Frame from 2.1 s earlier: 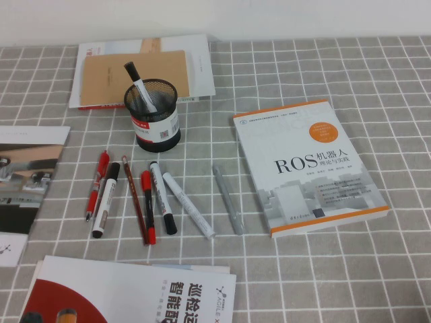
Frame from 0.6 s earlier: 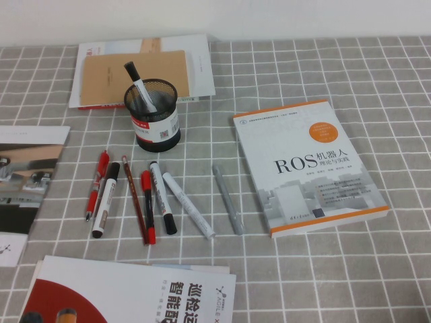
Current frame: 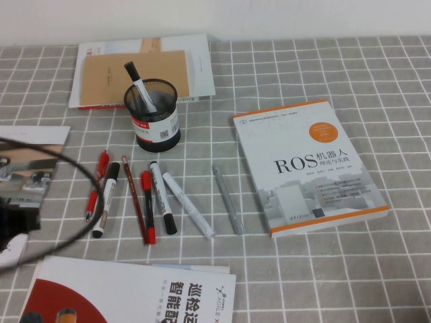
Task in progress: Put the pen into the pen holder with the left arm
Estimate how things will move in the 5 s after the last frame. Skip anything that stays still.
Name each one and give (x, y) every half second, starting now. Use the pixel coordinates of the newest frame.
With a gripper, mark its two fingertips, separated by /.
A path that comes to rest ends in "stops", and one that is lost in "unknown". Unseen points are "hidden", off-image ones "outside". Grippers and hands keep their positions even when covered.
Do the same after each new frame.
red retractable pen: (97, 185) (97, 185) (97, 185) (97, 186) (94, 179) (89, 159) (82, 145) (71, 137) (75, 115) (105, 76) (134, 55)
robot's left gripper: (19, 220)/(19, 220) (73, 182)/(73, 182) (93, 181)/(94, 181) (83, 185)/(99, 188) (86, 191)/(101, 194) (90, 191)/(94, 192) (67, 140)/(72, 141) (57, 172)/(62, 172) (80, 138)/(86, 139) (113, 84)/(119, 85) (139, 66)/(143, 66)

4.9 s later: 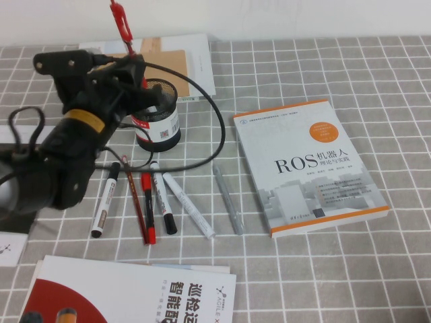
red retractable pen: (133, 52) (141, 69) (157, 100) stops
robot's left gripper: (136, 62)/(140, 62) (145, 78)/(149, 78) (140, 83)/(157, 82) (119, 54)/(126, 54) (47, 103)/(47, 103) (29, 209)/(29, 209) outside outside outside stops

